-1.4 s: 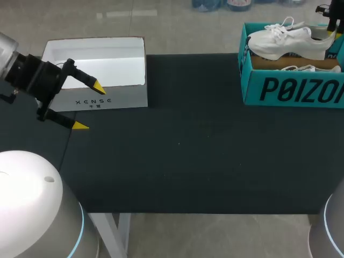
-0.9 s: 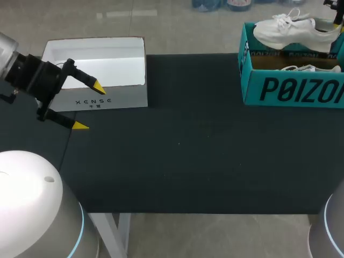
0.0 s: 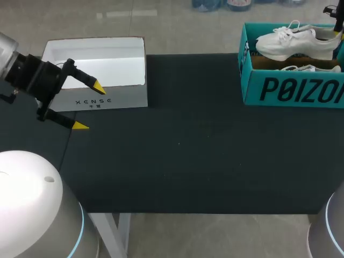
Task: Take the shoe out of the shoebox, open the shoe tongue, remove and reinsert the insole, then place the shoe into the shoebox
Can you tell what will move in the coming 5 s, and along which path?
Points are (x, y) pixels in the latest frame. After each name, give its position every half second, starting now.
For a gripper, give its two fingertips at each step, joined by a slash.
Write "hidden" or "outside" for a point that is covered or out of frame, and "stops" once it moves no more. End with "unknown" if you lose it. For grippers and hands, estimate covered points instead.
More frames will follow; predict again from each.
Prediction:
white lace-up sneaker: (299, 44) (300, 46) (298, 51) (296, 55) stops
robot's right gripper: (339, 37)/(341, 38) (340, 40)/(342, 41) (337, 45)/(339, 45) (335, 51)/(337, 51) (332, 56)/(334, 56) (328, 56)/(334, 58) (321, 42)/(343, 50) (320, 38)/outside (311, 51)/(336, 60) (310, 56)/(336, 64) (310, 56)/(336, 65)

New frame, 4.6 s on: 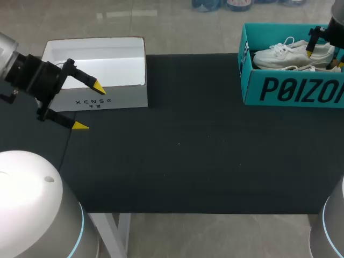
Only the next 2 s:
robot's left gripper: (103, 96)/(88, 127) (103, 96)/(88, 127) (103, 96)/(88, 127) (94, 87)/(81, 117) (88, 91)/(85, 118)

